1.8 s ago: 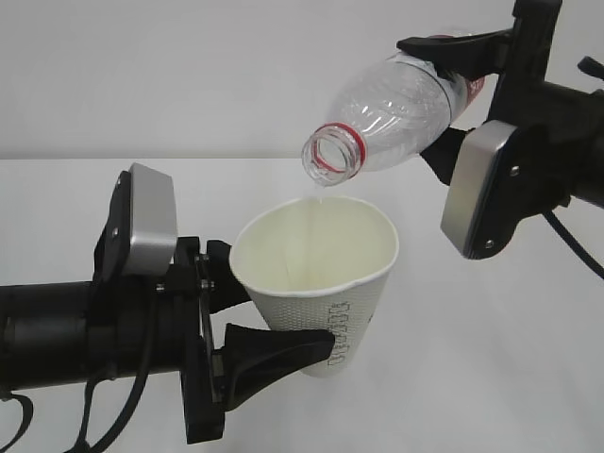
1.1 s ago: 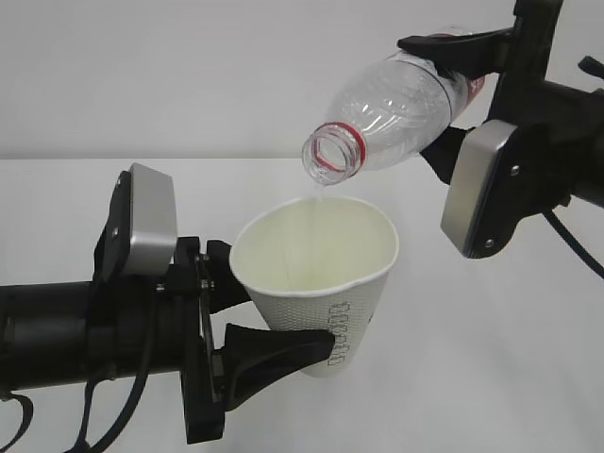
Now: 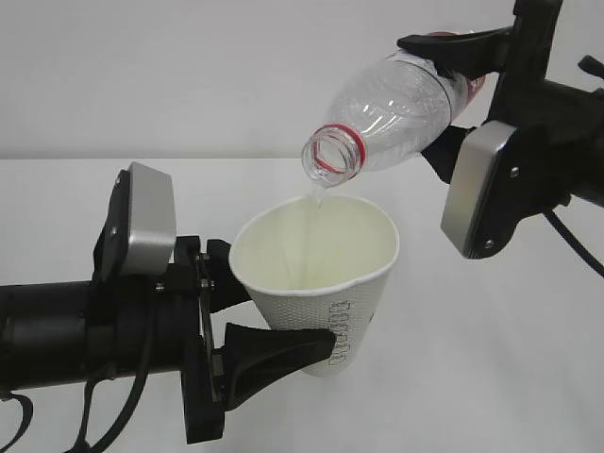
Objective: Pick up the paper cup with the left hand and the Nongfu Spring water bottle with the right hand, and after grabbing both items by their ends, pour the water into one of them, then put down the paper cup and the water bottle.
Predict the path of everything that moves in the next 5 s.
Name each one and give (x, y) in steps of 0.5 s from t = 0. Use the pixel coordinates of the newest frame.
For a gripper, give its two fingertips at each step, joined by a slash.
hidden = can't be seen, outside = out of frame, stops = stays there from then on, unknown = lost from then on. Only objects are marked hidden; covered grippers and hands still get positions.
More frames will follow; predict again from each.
robot's left gripper: (304, 284)/(324, 336) (304, 284)/(324, 336) (304, 284)/(324, 336) (304, 284)/(324, 336) (304, 285)/(325, 337) (307, 294)/(326, 349) stops

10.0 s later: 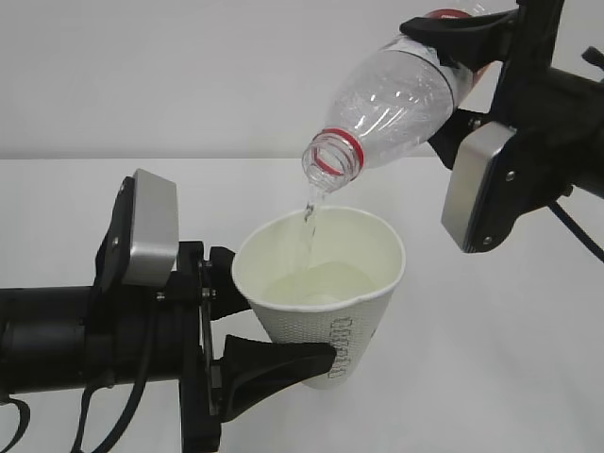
clear plastic water bottle with red neck ring: (401, 95) (401, 95) (401, 94) (402, 94) (402, 94) (402, 89) (403, 84) (404, 79) (409, 69) (415, 57) (423, 49)
robot's right gripper: (405, 94)/(415, 32) (405, 94)/(415, 32) (405, 94)/(415, 32) (405, 93)/(415, 32) (405, 93)/(415, 32) (405, 94)/(416, 31) (404, 94)/(418, 30) (401, 91)/(420, 26) (398, 92)/(423, 25) (396, 90)/(425, 25) (393, 89)/(428, 26)

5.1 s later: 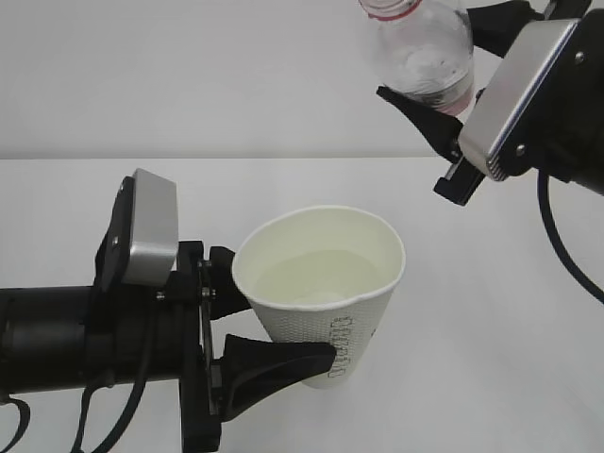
clear plastic water bottle with red neck ring: (425, 47) (428, 46) (431, 50) (435, 54) (437, 59) (438, 73) (442, 86) (453, 91) (480, 83) (520, 76) (550, 77)
robot's right gripper: (393, 89)/(428, 27) (392, 94)/(430, 38) (392, 96)/(431, 46) (391, 94)/(432, 50) (392, 97)/(432, 56) (398, 106)/(439, 72) (399, 133)/(439, 109) (423, 125)/(465, 106) (441, 119)/(486, 102) (497, 109)/(545, 96) (516, 107)/(565, 96)

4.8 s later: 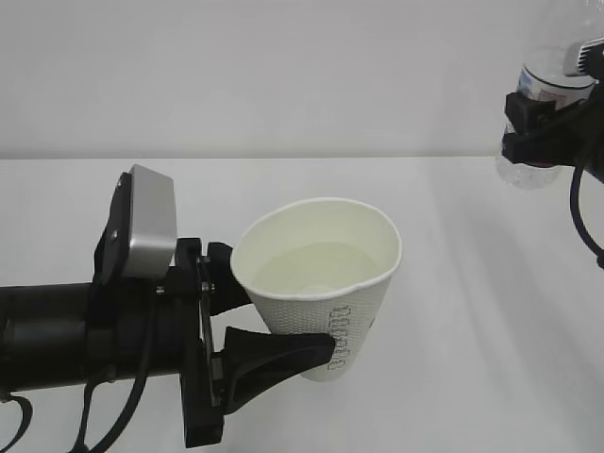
white paper cup: (317, 282) (317, 282) (317, 282) (317, 282) (315, 276) (291, 242) (264, 203) (230, 171) (178, 157) (135, 145) (112, 140)
clear plastic water bottle with red neck ring: (552, 72) (545, 89) (531, 116) (519, 144) stops
robot's left gripper: (305, 287)/(325, 340) (305, 287)/(325, 339) (305, 287)/(325, 339) (305, 287)/(325, 339) (304, 284)/(324, 336) (283, 240)/(311, 278) (249, 202)/(283, 230) (215, 185)/(251, 208) (162, 172)/(199, 188) (121, 161)/(160, 174) (80, 154)/(120, 163)
robot's right gripper: (516, 107)/(565, 95) (508, 125)/(555, 114) (495, 146)/(540, 138) (483, 171)/(525, 163) (483, 168)/(525, 160) stops

